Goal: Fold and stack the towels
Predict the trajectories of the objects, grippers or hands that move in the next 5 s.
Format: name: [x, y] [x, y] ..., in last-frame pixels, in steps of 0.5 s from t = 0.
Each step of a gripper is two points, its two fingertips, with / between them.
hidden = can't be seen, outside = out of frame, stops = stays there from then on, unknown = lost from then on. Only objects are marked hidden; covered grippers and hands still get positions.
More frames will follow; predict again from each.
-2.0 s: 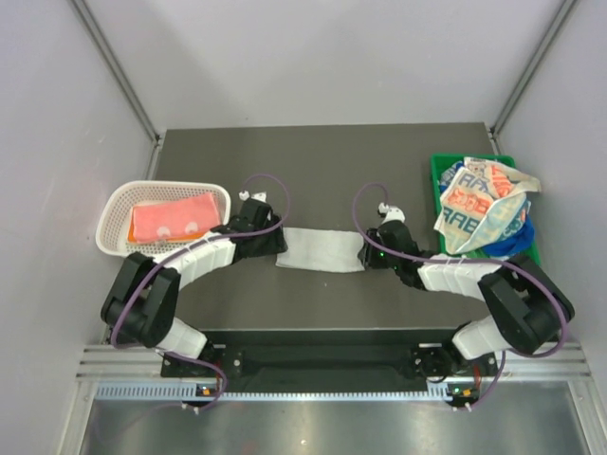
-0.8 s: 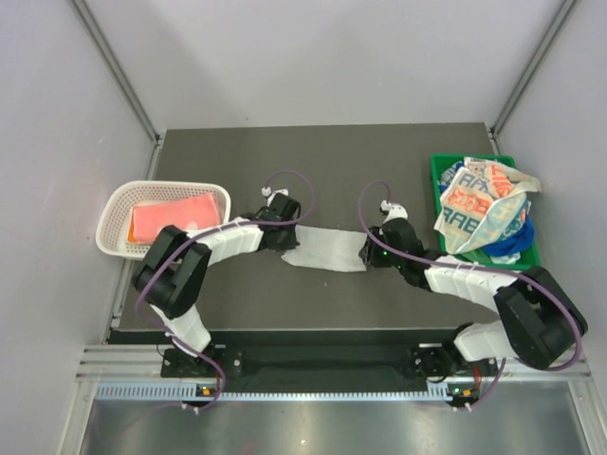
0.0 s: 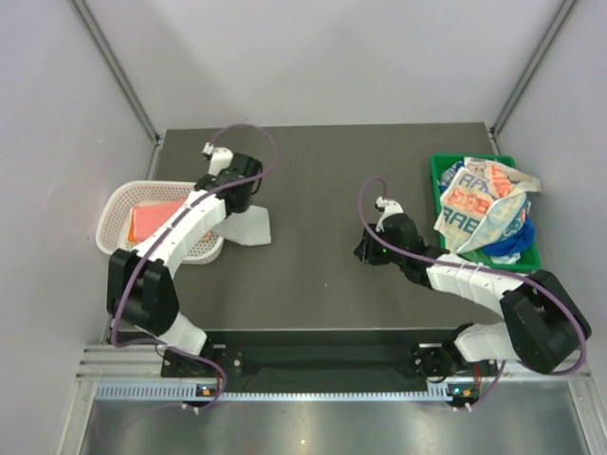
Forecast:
grey towel: [241, 224] [216, 214] [187, 214] [181, 218] [177, 219] stops
striped rabbit-print towel: [483, 204] [483, 204] [483, 204] [483, 204] [483, 204] [483, 204] [483, 204] [482, 201] [476, 186] [383, 218] [339, 238]
robot's left gripper: [208, 209]/[208, 209] [172, 212]/[172, 212] [146, 214]/[146, 214] [136, 228]/[156, 218] [188, 197]/[211, 187] [268, 220]/[294, 222] [271, 246]/[294, 249] [270, 247]/[293, 250] [270, 247]/[293, 250] [259, 232]/[284, 231] [264, 263]/[287, 260]
robot's right gripper: [356, 251]/[363, 251] [354, 255]/[361, 254] [354, 255]/[361, 255] [353, 253]/[359, 252] [357, 238]/[365, 238] [434, 196]/[446, 201] [435, 216]/[448, 220] [442, 224]/[444, 225] [435, 187]/[435, 187] [311, 276]/[311, 276] [343, 300]/[343, 300]

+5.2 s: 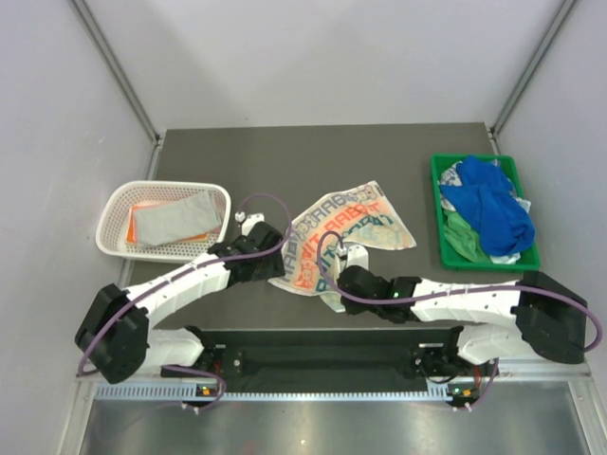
striped rabbit-print towel: [340, 238] [340, 238] [339, 230] [337, 219] [340, 210] [337, 198] [327, 183] [322, 160] [324, 170] [321, 181] [319, 193]
robot's left gripper: [257, 274]/[280, 270] [263, 278]/[282, 275] [277, 273]/[277, 273] [279, 214]/[279, 214] [268, 152]/[268, 152] [268, 129]/[268, 129] [286, 118]/[286, 118] [276, 100]/[276, 100] [256, 117]/[256, 117] [251, 103]/[251, 103] [286, 115]/[286, 115]
robot's right gripper: [343, 299]/[343, 299] [343, 298]/[343, 298] [347, 296]/[347, 296] [349, 232]/[349, 232] [398, 158]/[398, 158] [394, 129]/[394, 129] [375, 117]/[375, 117] [385, 103]/[385, 103] [393, 125]/[393, 125] [395, 103]/[395, 103] [364, 109]/[364, 109]

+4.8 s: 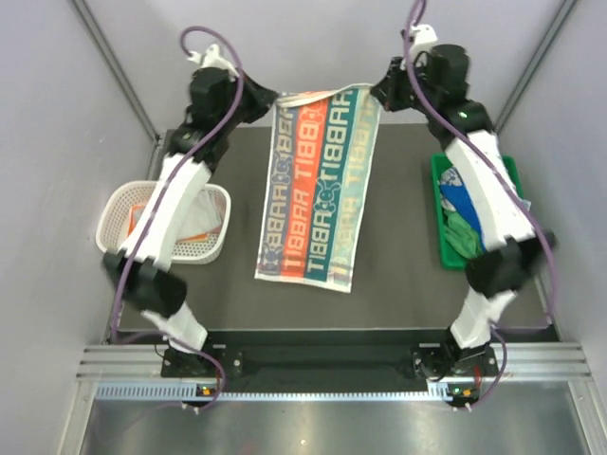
striped rabbit-print towel: [319, 188] [320, 201] [320, 211] [319, 218] [319, 222] [319, 225] [319, 227] [318, 229] stops
robot's left gripper: [274, 94]/[274, 94] [286, 140]/[286, 140] [284, 167]/[284, 167] [278, 200]/[278, 200] [274, 214]/[274, 214] [275, 229]/[275, 229] [274, 232]/[274, 232] [273, 241]/[273, 241] [270, 249]/[274, 246] [270, 245]/[274, 243] [282, 252]/[282, 252]
robot's right gripper: [372, 90]/[372, 90] [360, 143]/[360, 143] [361, 164]/[361, 164] [354, 211]/[354, 211] [353, 220]/[353, 220] [354, 231]/[354, 231] [354, 240]/[354, 240] [353, 248]/[353, 248] [349, 260]/[355, 258] [351, 255]/[361, 253] [350, 257]/[358, 257]

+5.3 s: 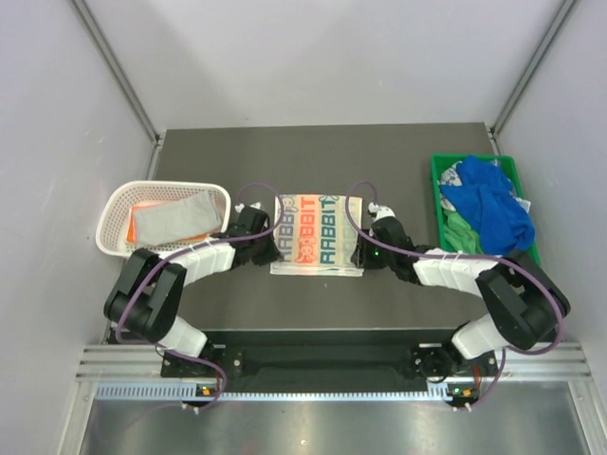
robot's left gripper: [281, 259]/[281, 259] [278, 271]/[279, 271] [288, 212]/[289, 212] [285, 211]/[286, 211] [284, 210]/[286, 210] [258, 205]/[261, 205] [252, 206]/[264, 203] [254, 198]/[269, 194] [259, 211]/[274, 209] [262, 210]/[273, 208] [268, 207]/[272, 206]
robot's right gripper: [353, 259]/[362, 258] [364, 259]/[374, 258] [307, 205]/[310, 205] [312, 208]/[313, 208] [337, 198]/[339, 199] [338, 198]/[339, 199] [339, 196]/[341, 197] [344, 175]/[348, 177] [348, 195]/[358, 196] [344, 204]/[353, 203] [346, 201]/[350, 201]

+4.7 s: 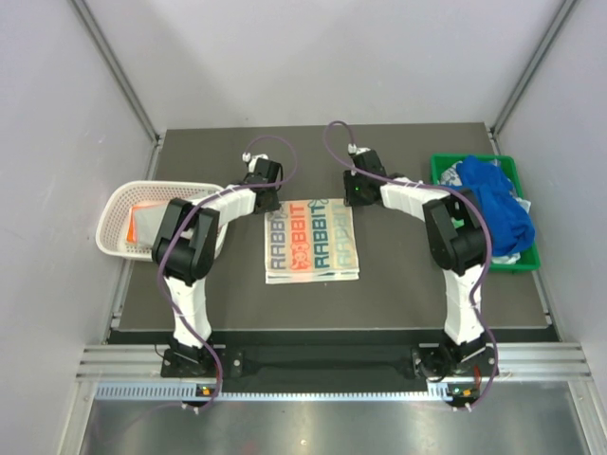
striped rabbit-print towel: [310, 241] [311, 236] [313, 227] [314, 224] [316, 229] [315, 236] [314, 239] stops
robot's left gripper: [265, 209]/[272, 207] [270, 206]/[272, 205] [273, 196]/[273, 196] [275, 190]/[275, 190] [279, 196]/[279, 196] [273, 225]/[273, 225] [274, 233]/[274, 233] [272, 236]/[275, 235] [266, 235]/[269, 235] [282, 227]/[285, 226] [279, 250]/[281, 249]
robot's right gripper: [345, 203]/[352, 202] [348, 200]/[348, 200] [352, 190]/[352, 190] [357, 182]/[357, 182] [363, 209]/[363, 209] [356, 230]/[356, 230] [358, 231]/[358, 231] [357, 239]/[357, 239] [355, 239]/[358, 239] [354, 236]/[358, 236] [353, 252]/[356, 252]

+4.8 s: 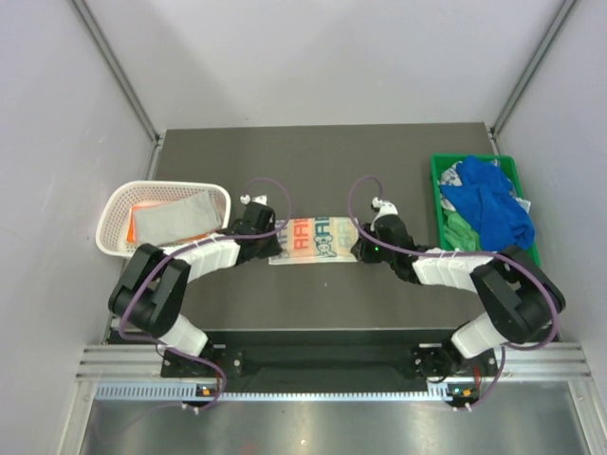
striped rabbit-print towel: [314, 241] [314, 241] [316, 242] [318, 243] [319, 242] [301, 240] [252, 230] [211, 220] [195, 221] [179, 222] [175, 223]
robot's left gripper: [278, 250]/[280, 250] [272, 248]/[278, 247] [259, 239]/[275, 234] [275, 242]/[289, 236] [282, 237]/[289, 234] [267, 237]/[267, 237] [216, 214]/[216, 214] [163, 222]/[163, 222] [135, 227]/[136, 226] [124, 233]/[145, 208] [177, 214]/[204, 194]
robot's right gripper: [352, 249]/[356, 249] [354, 252]/[356, 252] [358, 254]/[360, 254] [359, 255]/[362, 256] [359, 256]/[362, 257] [355, 248]/[362, 248] [350, 241]/[358, 241] [349, 242]/[357, 242] [349, 243]/[356, 242] [348, 242]/[358, 241] [343, 236]/[370, 233]

